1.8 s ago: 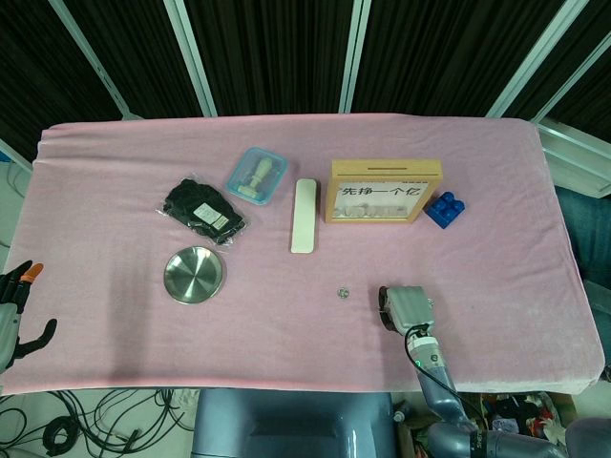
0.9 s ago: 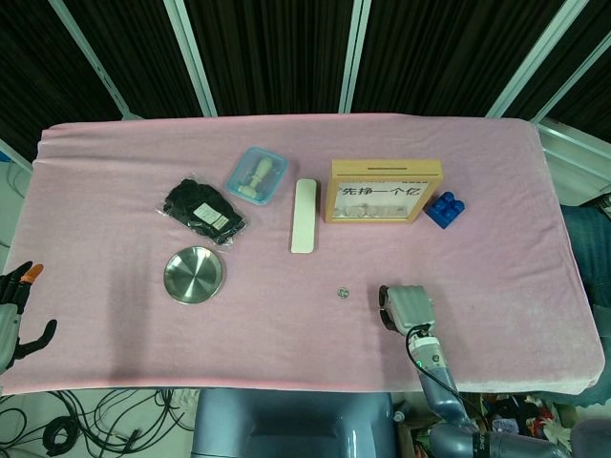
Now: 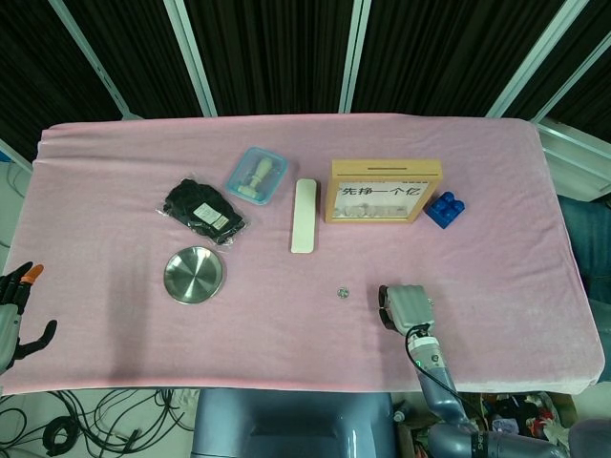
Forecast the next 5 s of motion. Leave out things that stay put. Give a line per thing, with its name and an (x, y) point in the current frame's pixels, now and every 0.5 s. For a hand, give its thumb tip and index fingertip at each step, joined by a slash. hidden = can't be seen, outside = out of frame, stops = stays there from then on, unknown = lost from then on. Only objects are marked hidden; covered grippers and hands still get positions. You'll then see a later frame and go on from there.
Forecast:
silver coin: (382, 306) (381, 300) (383, 285) (387, 228) (383, 177) (383, 165) (385, 164) (390, 165) (391, 166) (392, 167) hidden
right robot hand: (382, 310)/(382, 303) (381, 303)/(381, 297) (383, 288)/(383, 281) (387, 231)/(387, 224) (382, 180)/(382, 174) (382, 167)/(382, 161) (384, 166)/(384, 160) (389, 167)/(389, 160) (391, 168)/(390, 161) (393, 167)/(390, 157) (400, 164)/(395, 144)

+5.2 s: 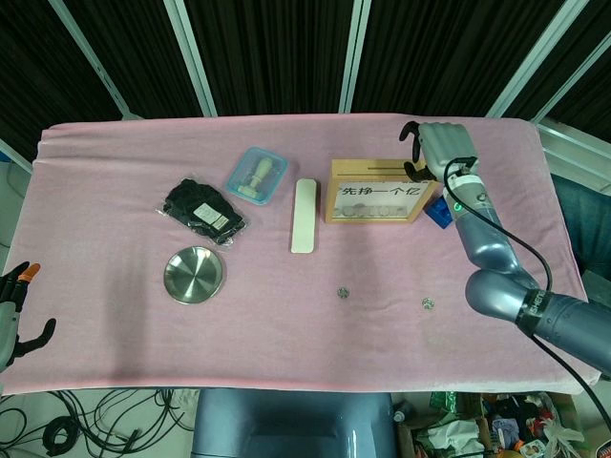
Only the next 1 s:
left robot hand: (52, 321)/(38, 265) (52, 320)/(38, 265) (60, 319)/(51, 262)
right robot hand: (407, 164)/(401, 139) (485, 249)/(483, 203) (519, 323)/(519, 279)

